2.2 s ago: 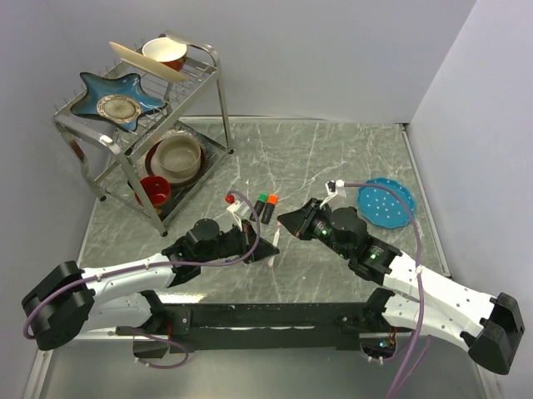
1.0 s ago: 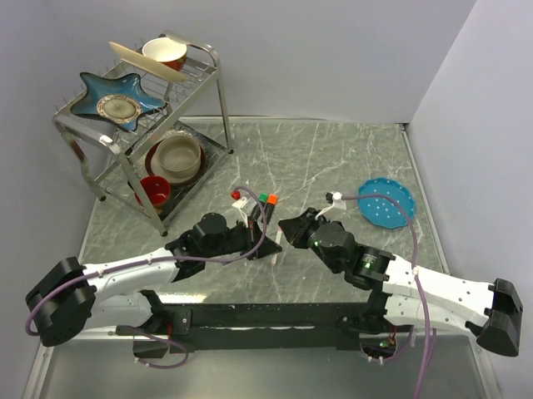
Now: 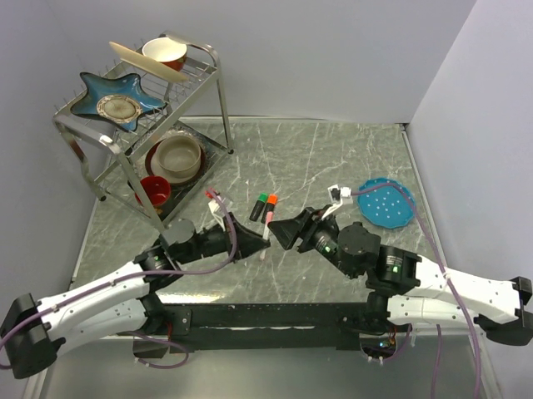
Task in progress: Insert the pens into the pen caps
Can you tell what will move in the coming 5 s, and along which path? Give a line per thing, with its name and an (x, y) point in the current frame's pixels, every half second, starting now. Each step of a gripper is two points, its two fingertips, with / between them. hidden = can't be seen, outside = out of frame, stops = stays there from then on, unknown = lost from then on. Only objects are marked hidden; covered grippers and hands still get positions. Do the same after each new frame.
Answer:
white pen with pink tip: (266, 239) (260, 250) (258, 252) (262, 260) (266, 267) (266, 269) (257, 275) (247, 283) (245, 284) (245, 287) (250, 283)
pink pen cap: (269, 217) hidden (263, 235) (268, 244) (272, 250) (270, 253) (263, 258) (254, 267) (251, 268) (249, 270) (251, 264)
robot's left gripper: (269, 241)/(269, 242) (264, 253)/(264, 253) (262, 255)/(262, 255) (264, 260)/(265, 261) (270, 266)/(270, 267) (269, 269)/(269, 269) (261, 272)/(261, 272) (250, 281)/(250, 281) (248, 282)/(248, 282) (247, 283)/(247, 283) (252, 282)/(252, 283)
robot's right gripper: (270, 222)/(284, 220) (257, 222)/(271, 217) (257, 227)/(268, 223) (265, 235)/(265, 235) (272, 244)/(272, 244) (270, 247)/(270, 247) (262, 253)/(263, 253) (253, 263)/(254, 263) (251, 265)/(252, 264) (249, 267)/(250, 267) (246, 265)/(247, 265)

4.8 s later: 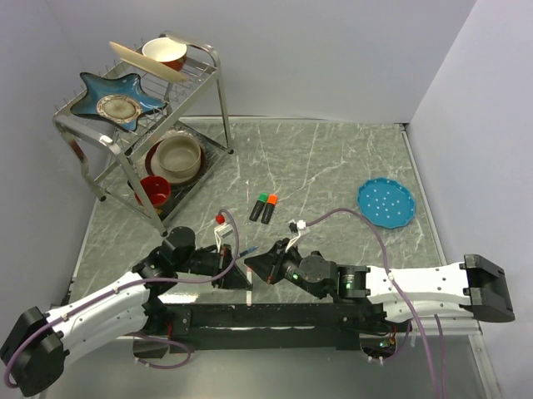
white pen with pink tip: (249, 286) (252, 277) (247, 214) (241, 203) (240, 209) hidden (240, 210) (240, 210) hidden (240, 210) (240, 210)
pink pen cap: (248, 268) (259, 256) (250, 195) hidden hidden hidden (247, 197) (247, 197) hidden (247, 197) (247, 197)
blue pen: (240, 255) (240, 255) (240, 255) (240, 255) (240, 255) (240, 255) (240, 255) (240, 256) (265, 238) (273, 235) (270, 236)
robot's left gripper: (252, 282)/(252, 282) (254, 274)/(254, 274) (248, 201)/(248, 201) (241, 203)/(242, 203) (235, 210)/(242, 212) (247, 216)/(260, 223) (242, 248)/(252, 256) (242, 251)/(244, 253) (267, 236)/(267, 236) (276, 231)/(276, 231) (268, 231)/(268, 231)
robot's right gripper: (245, 265)/(246, 265) (261, 269)/(265, 268) (273, 276)/(287, 267) (295, 270)/(307, 262) (299, 268)/(310, 260) (304, 267)/(314, 260) (312, 265)/(320, 260) (310, 265)/(319, 260) (289, 276)/(300, 269) (269, 266)/(281, 259) (260, 257)/(260, 257)

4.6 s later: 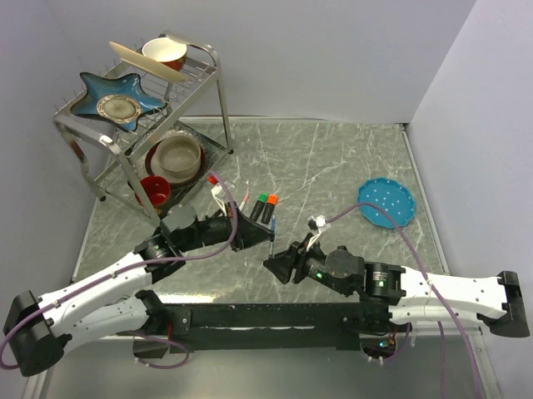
blue pen: (272, 236) (269, 236) (267, 236) (260, 236) (246, 235) (234, 238) (231, 241) (231, 241) (236, 243) (244, 246) (260, 258)
clear pen cap: (331, 195) (331, 195) (331, 195) (331, 195) hidden (331, 195) (331, 195) (330, 197) (330, 201) (328, 207) (310, 219)
robot's left gripper: (273, 234)/(273, 234) (267, 231)/(268, 233) (270, 235)/(270, 235) (262, 228)/(262, 229) (247, 227)/(247, 227) (240, 235)/(240, 235) (236, 236)/(236, 236) (236, 237)/(236, 237) (239, 236)/(239, 236) (248, 241)/(248, 241) (265, 254)/(265, 254)
robot's right gripper: (264, 261)/(274, 255) (259, 258)/(259, 258) (258, 259)/(258, 259) (273, 235)/(282, 232) (319, 190)/(333, 192) (323, 191)/(335, 192) (324, 196)/(333, 196) (329, 196)/(331, 196) (330, 197)/(330, 197) (331, 204)/(331, 204) (308, 215)/(308, 215)

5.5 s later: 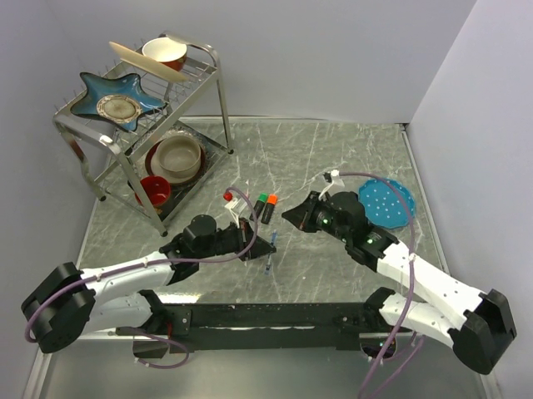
blue pen: (271, 253) (276, 252) (280, 249) (281, 249) (281, 251) (280, 248) (276, 247) (271, 254) (269, 261) (262, 258) (258, 258)
clear pen cap: (282, 219) (287, 218) (287, 219) (286, 222) (286, 229) (284, 227) (280, 226) (275, 233) (272, 239) (267, 238) (263, 238)
robot's left gripper: (275, 249)/(275, 249) (281, 249)/(281, 249) (285, 246)/(285, 246) (286, 244)/(286, 244) (286, 245)/(286, 245) (284, 242)/(284, 242) (278, 243)/(278, 244) (275, 252)/(275, 252) (275, 257)/(275, 257) (266, 252)/(266, 252) (257, 251)/(257, 252)
robot's right gripper: (285, 213)/(285, 213) (291, 213)/(291, 213) (290, 212)/(290, 212) (289, 216)/(289, 216) (288, 223)/(288, 223) (280, 233)/(285, 234) (277, 224)/(288, 222) (271, 224)/(272, 224) (269, 233)/(270, 233) (261, 230)/(262, 230) (256, 228)/(257, 228)

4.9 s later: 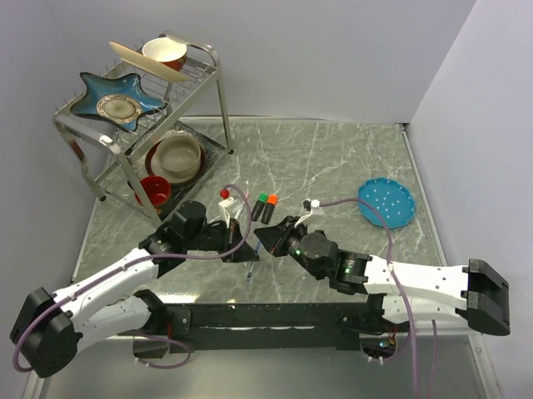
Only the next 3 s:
blue pen: (254, 261) (270, 247) (286, 234) (293, 224) (284, 223) stops
clear pen cap: (260, 241) (275, 229) (290, 216) (297, 208) (287, 207) stops
robot's left gripper: (258, 254)/(258, 254) (245, 224)/(250, 242) (224, 221)/(239, 238) (215, 224)/(232, 243) (217, 228)/(233, 248) (216, 227)/(233, 246) (204, 222)/(223, 239)
robot's right gripper: (256, 232)/(257, 232) (279, 198)/(281, 198) (295, 196)/(297, 196) (298, 203)/(300, 203) (291, 197)/(307, 204) (308, 195)/(330, 200) (314, 219)/(334, 217)

